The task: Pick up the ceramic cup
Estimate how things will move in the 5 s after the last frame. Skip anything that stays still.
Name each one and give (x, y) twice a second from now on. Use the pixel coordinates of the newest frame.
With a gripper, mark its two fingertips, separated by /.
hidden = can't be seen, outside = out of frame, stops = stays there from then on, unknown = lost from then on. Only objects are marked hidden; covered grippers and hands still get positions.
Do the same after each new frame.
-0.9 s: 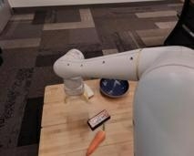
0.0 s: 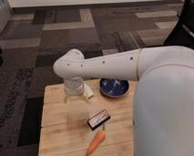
robot's right gripper: (68, 102)/(87, 100) (68, 102)/(87, 100) (68, 102)/(87, 100) (68, 102)/(87, 100) (68, 102)/(87, 100) (68, 102)/(87, 100) (68, 102)/(87, 100) (68, 102)/(87, 100) (71, 102)/(90, 100) (84, 102)/(103, 101) (89, 102)/(108, 102)

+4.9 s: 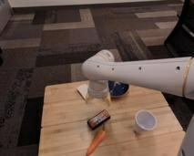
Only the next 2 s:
robot's right gripper: (89, 102)/(108, 102) (97, 104)/(117, 105) (118, 108)/(139, 110) (119, 108)/(140, 110) (122, 112)/(143, 115)

